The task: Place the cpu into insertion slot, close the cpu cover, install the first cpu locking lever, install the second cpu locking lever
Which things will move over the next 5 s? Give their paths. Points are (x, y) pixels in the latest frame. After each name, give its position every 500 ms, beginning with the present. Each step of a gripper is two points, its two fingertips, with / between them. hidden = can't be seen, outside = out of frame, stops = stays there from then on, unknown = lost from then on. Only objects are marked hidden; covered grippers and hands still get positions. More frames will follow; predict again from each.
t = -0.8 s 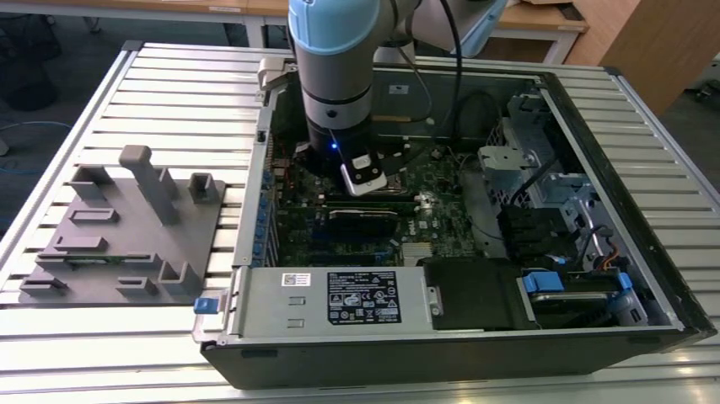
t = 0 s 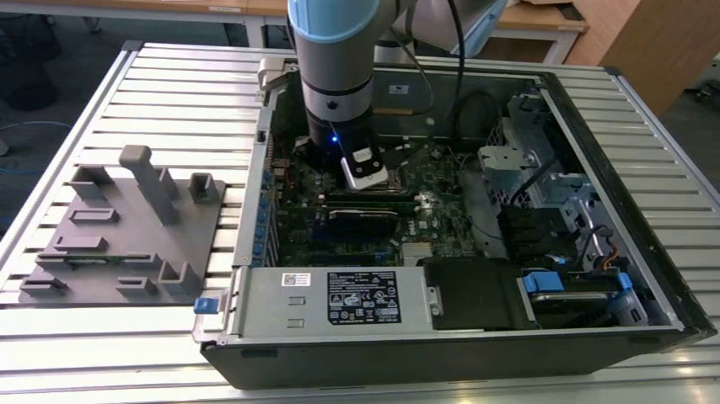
gripper: (345, 186)/(345, 186) (345, 186)/(345, 186) (350, 186)/(350, 186) (350, 183)/(350, 183) (349, 178)/(349, 178) (350, 175)/(350, 175) (357, 174)/(356, 174) (365, 174)/(365, 174) (372, 174)/(372, 174) stops

